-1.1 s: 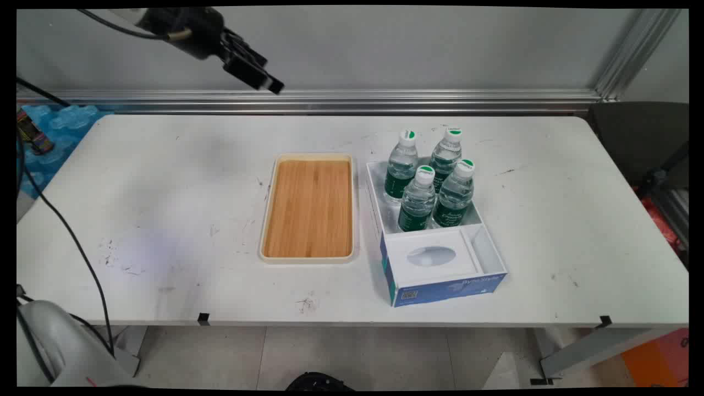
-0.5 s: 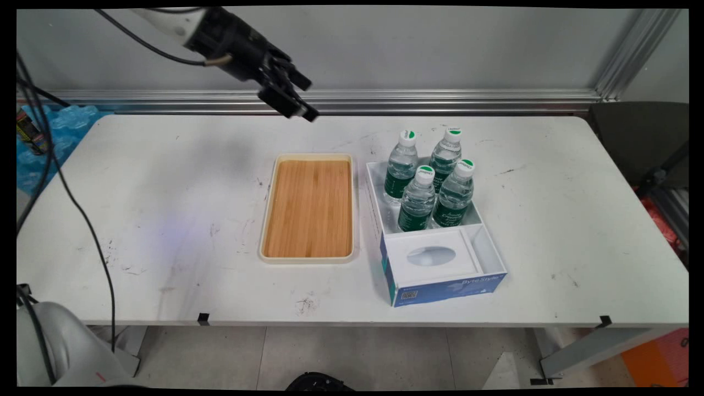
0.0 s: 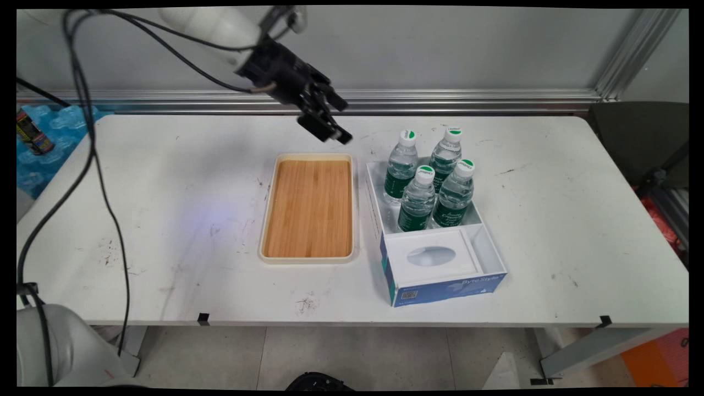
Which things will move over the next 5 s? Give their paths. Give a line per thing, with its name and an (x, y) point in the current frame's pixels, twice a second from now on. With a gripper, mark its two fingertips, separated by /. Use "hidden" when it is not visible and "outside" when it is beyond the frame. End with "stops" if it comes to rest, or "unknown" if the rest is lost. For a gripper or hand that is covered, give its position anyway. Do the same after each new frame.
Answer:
water bottle with green label: (401, 168) (401, 168) (401, 168) (401, 168) (401, 167) (400, 160) (392, 136) (359, 118) (327, 99) (328, 117) (330, 134)
black robot gripper: (349, 139)/(344, 106) (376, 152)/(371, 119) (399, 163)/(392, 130) (411, 167)/(403, 140) (417, 167)/(409, 148) (415, 162)/(407, 141) (408, 136)/(399, 115) (376, 116)/(367, 95) (343, 97)/(336, 76) (344, 114)/(338, 94) (345, 131)/(340, 112)

